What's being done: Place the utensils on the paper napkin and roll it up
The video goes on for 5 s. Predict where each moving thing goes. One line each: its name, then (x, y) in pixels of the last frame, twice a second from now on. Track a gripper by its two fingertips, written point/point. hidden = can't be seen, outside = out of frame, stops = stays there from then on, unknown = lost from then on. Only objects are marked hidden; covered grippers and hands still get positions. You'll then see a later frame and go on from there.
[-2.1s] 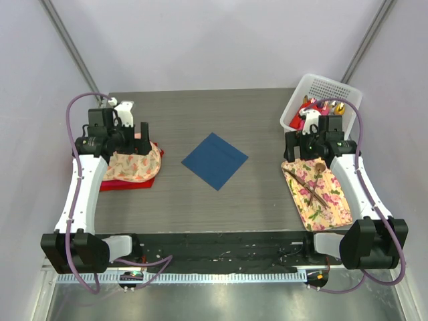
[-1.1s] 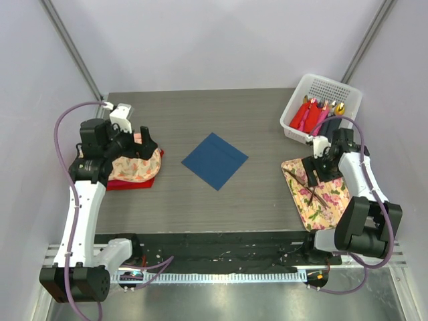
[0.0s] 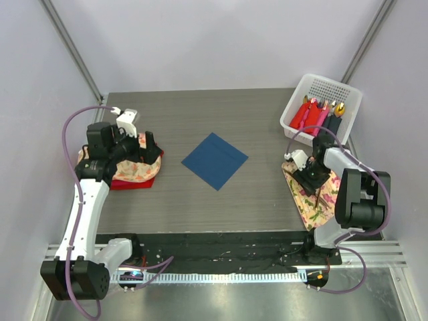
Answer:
blue paper napkin: (215, 161) (215, 161) (215, 161) (215, 161) (215, 161) (215, 161) (215, 162) (222, 174) stops
copper knife: (306, 187) (309, 190) (307, 187) (297, 171) (261, 141) (223, 137) (218, 153) (224, 165) (226, 164) stops
robot's left gripper: (140, 144)/(162, 150) (140, 145)/(162, 150) (140, 145)/(162, 150) (140, 144)/(162, 149) (144, 146)/(165, 149) (154, 155)/(173, 155) (156, 157)/(174, 157) (155, 159)/(174, 159) stops
robot's right gripper: (309, 196)/(316, 188) (312, 198)/(317, 193) (311, 194)/(312, 193) (302, 176)/(303, 176) (263, 147)/(264, 147) (223, 141)/(224, 141) (218, 157)/(219, 157) (225, 170)/(227, 170) (226, 164)/(227, 164) stops

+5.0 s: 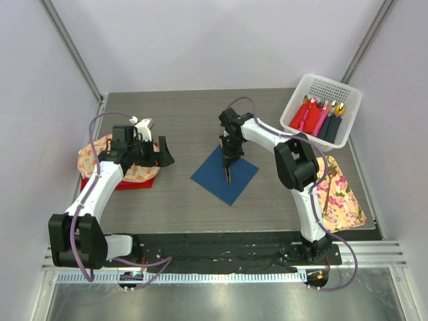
robot's left gripper: (155, 160)/(174, 160) (155, 160)/(174, 160) (155, 161)/(174, 161) (185, 174)/(192, 176) (192, 181)/(196, 182) (191, 178)/(195, 179) (191, 175)/(196, 177) (182, 145)/(199, 153) (169, 141)/(190, 151) (171, 140)/(191, 149) (172, 134)/(192, 143)
robot's right gripper: (226, 165)/(228, 165) (225, 165)/(228, 165) (222, 163)/(229, 163) (233, 146)/(237, 146) (243, 169)/(244, 170) (245, 175)/(245, 175) (244, 177)/(246, 177) (249, 141)/(267, 137) (310, 163)/(334, 167) (328, 180)/(346, 183) (330, 184)/(340, 188)

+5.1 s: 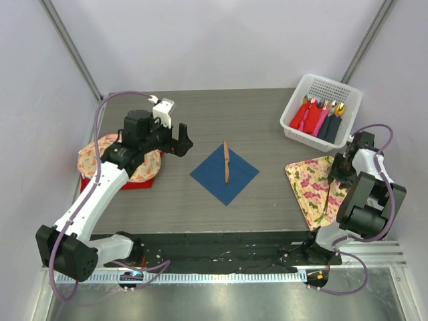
copper spoon: (328, 189) (329, 189) (329, 188) (327, 181) (310, 148) (248, 123) (236, 118) (233, 120) (232, 121) (231, 123) (228, 127)
robot's left gripper: (172, 134)/(192, 143) (171, 134)/(192, 143) (171, 134)/(192, 143) (175, 136)/(194, 146) (180, 137)/(198, 147) (206, 123)/(215, 123) (218, 114)/(222, 113) (228, 122)/(231, 121) (230, 122)/(233, 121) stops
robot's right gripper: (330, 183)/(340, 187) (327, 183)/(333, 187) (328, 180)/(333, 183) (330, 176)/(330, 176) (307, 145)/(307, 145) (245, 112)/(245, 112) (234, 111)/(234, 111) (232, 112)/(232, 112) (231, 113)/(231, 113) (230, 115)/(230, 115) (229, 115)/(228, 116)

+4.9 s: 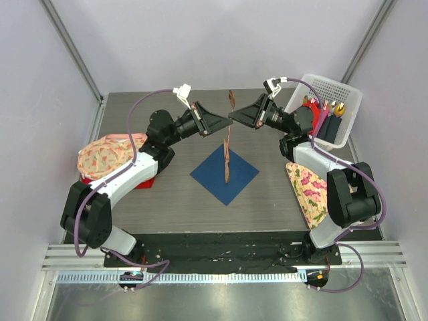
copper spoon: (230, 123) (221, 139) (216, 155) (219, 161) stops
robot's left gripper: (232, 120)/(232, 120) (222, 136)/(222, 136) (218, 161)/(218, 161) (219, 158)/(220, 157) (222, 155)/(223, 155) (222, 156)/(223, 156) (221, 156)/(224, 156) (218, 154)/(224, 152) (204, 152)/(216, 164) (225, 200)/(224, 207) (227, 203)/(226, 209)
robot's right gripper: (229, 115)/(229, 115) (227, 116)/(232, 122) (244, 124)/(260, 124) (251, 119)/(271, 117) (251, 122)/(270, 120) (250, 125)/(270, 123) (250, 126)/(269, 123) (250, 126)/(269, 123) (247, 123)/(264, 119) (242, 135)/(258, 135) (242, 136)/(258, 137)

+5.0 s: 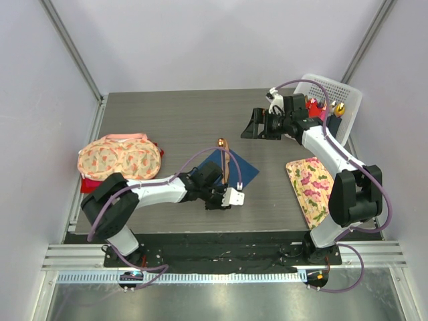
robot's left gripper: (227, 204)/(226, 209) (228, 202)/(227, 208) (229, 205)/(228, 205) (230, 201)/(230, 201) (230, 185)/(230, 186) (227, 176)/(227, 176) (227, 170)/(227, 170) (226, 169)/(226, 169) (226, 167)/(226, 167) (225, 167)/(225, 168) (215, 153)/(219, 157)
robot's right gripper: (242, 136)/(258, 137) (242, 136)/(258, 137) (242, 136)/(258, 137) (241, 136)/(257, 137) (241, 136)/(257, 137) (246, 157)/(252, 159) (241, 169)/(241, 169) (234, 177)/(234, 177) (233, 181)/(233, 182) stops

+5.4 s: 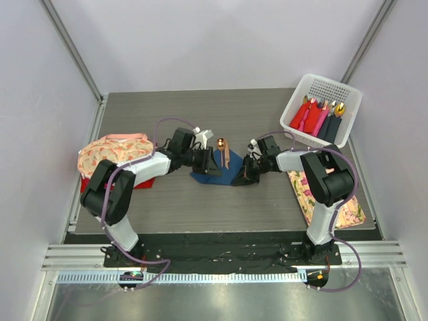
robot's left gripper: (218, 174)/(222, 174) (219, 179)/(221, 179) (215, 180)/(217, 179) (215, 180)/(215, 180) (215, 180)/(215, 180) (215, 180)/(215, 180) (213, 182)/(216, 182) (219, 181)/(222, 180) (218, 184)/(221, 183) (216, 183)/(218, 183) (208, 186)/(210, 185)
robot's right gripper: (233, 184)/(233, 184) (233, 184)/(233, 184) (233, 184)/(233, 184) (237, 186)/(237, 186) (245, 185)/(245, 185) (232, 175)/(232, 175) (232, 182)/(232, 182) stops

